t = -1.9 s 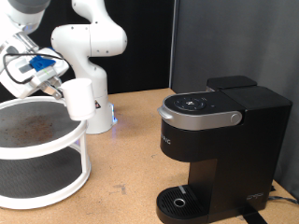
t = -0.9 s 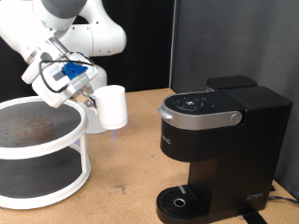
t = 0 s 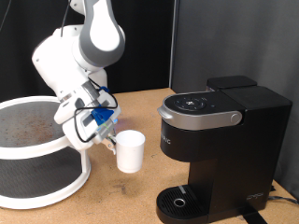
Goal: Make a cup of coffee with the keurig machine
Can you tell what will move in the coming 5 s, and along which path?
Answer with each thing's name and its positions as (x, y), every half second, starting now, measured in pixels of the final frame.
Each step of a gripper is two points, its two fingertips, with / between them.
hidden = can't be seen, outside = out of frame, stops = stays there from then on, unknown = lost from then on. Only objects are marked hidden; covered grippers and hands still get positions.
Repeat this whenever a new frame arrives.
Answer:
white mug: (129, 151) (143, 162) (156, 174) (168, 176) (172, 179) (176, 183) (177, 187) stops
robot gripper: (112, 147)/(116, 143) (126, 158)/(130, 154) (139, 170)/(142, 165) (150, 173)/(154, 168) (155, 175)/(158, 170) (158, 180)/(162, 174) (157, 185)/(164, 172) (141, 182)/(150, 162) (136, 174)/(145, 152) (147, 151)/(151, 132) (148, 122)/(156, 110)

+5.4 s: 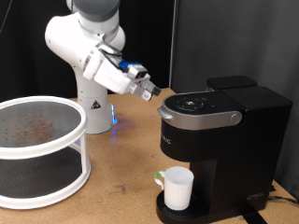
robot gripper: (149, 98)/(159, 93) (150, 68)/(162, 63) (158, 50)/(168, 47) (172, 47)/(174, 48) (186, 48)/(180, 52) (200, 59)/(185, 57) (212, 73)/(191, 67) (214, 63)/(185, 61) (215, 63)/(181, 62) (209, 75)/(182, 72) (198, 89)/(185, 85)

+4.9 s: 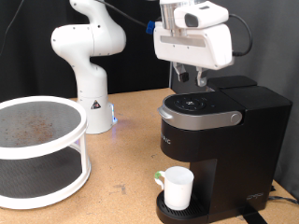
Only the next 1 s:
robot gripper: (200, 86)/(185, 81) (193, 103)/(186, 100) (192, 105)/(185, 102)

